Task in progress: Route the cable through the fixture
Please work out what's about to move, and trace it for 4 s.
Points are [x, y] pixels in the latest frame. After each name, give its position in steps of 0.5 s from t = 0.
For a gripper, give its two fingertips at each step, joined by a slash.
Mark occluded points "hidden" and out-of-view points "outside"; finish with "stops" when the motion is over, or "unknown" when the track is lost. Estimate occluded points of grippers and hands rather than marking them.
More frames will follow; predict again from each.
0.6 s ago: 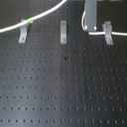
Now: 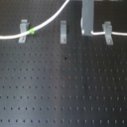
white cable: [63, 7] [65, 12] [67, 17] [67, 24] [61, 28] [57, 28] [55, 26] [54, 24] [53, 23]
robot gripper: outside outside outside [79, 23]/[79, 20] [67, 30]/[67, 26] [62, 30]/[62, 26] [60, 30]/[60, 26] [58, 30]/[58, 26] [57, 29]/[57, 25]

